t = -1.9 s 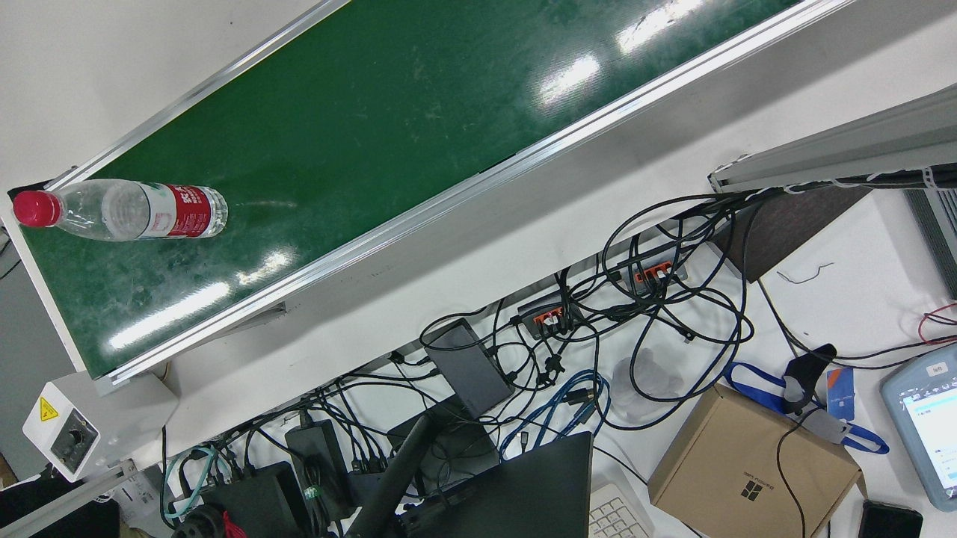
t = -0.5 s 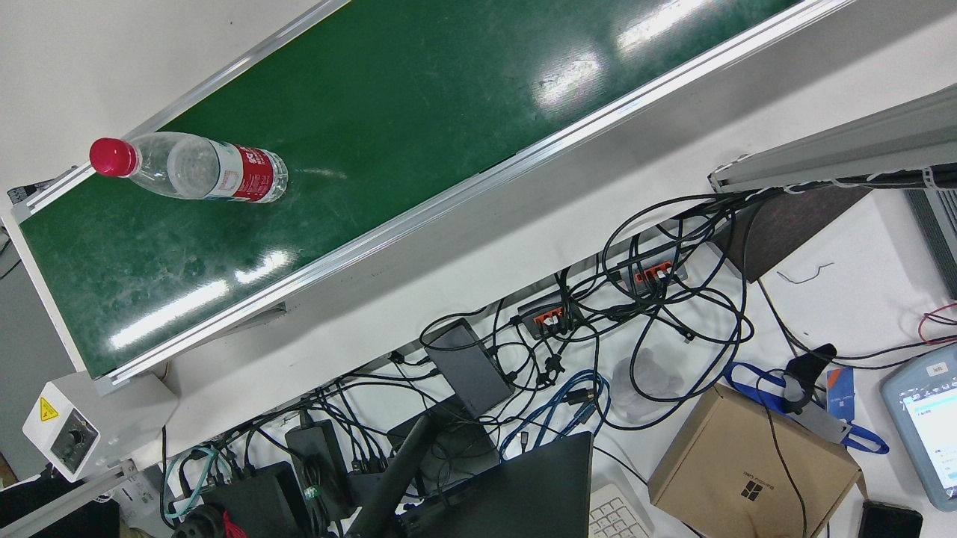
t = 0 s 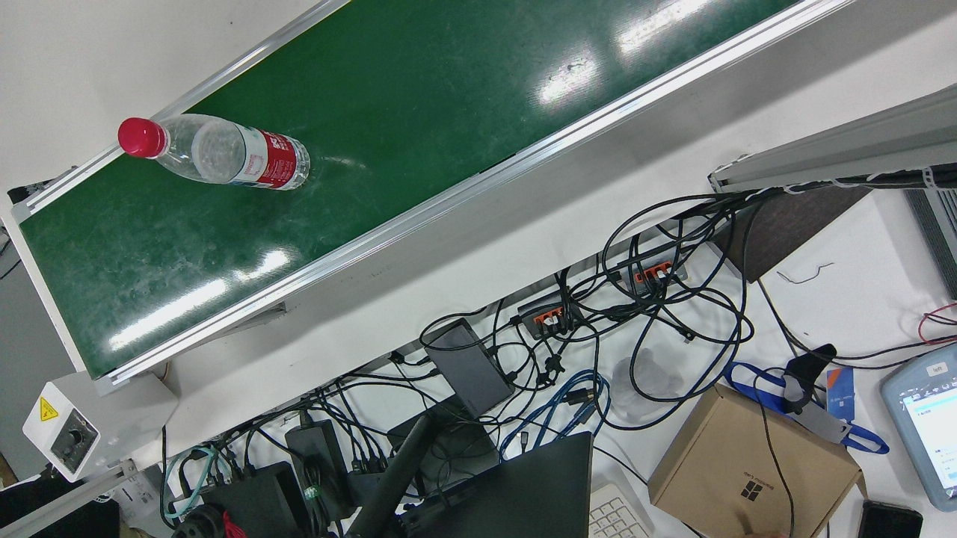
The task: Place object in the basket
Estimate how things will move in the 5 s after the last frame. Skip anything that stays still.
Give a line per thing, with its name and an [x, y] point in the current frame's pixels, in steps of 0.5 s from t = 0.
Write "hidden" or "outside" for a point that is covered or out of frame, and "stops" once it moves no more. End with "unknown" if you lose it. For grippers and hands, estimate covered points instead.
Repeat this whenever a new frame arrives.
clear water bottle with red cap: [221, 152] [247, 137] [273, 121] [300, 105] [328, 88] [357, 68] [386, 49] [416, 32] [448, 15] [483, 6] [519, 4]

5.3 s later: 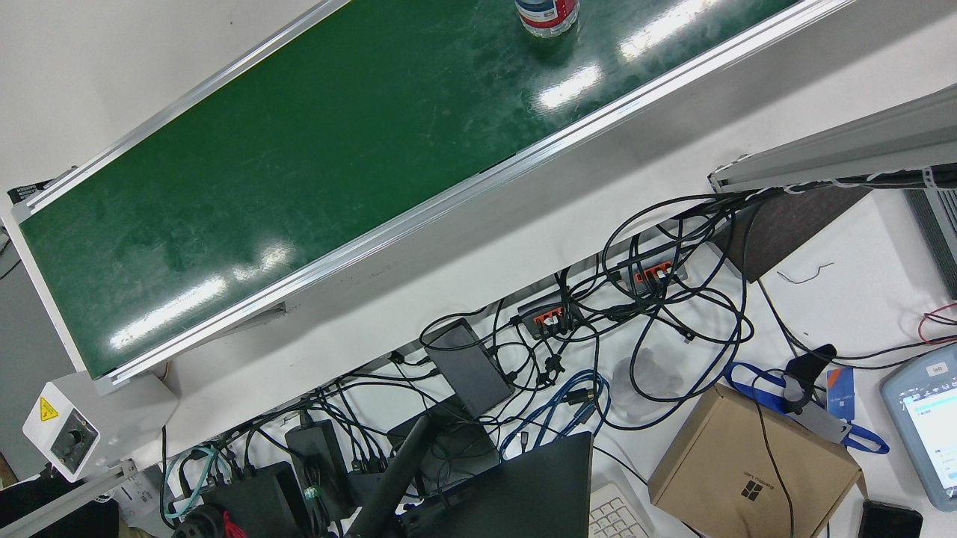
clear water bottle with red cap: [544, 4] [574, 2] hidden hidden hidden hidden hidden hidden hidden hidden hidden

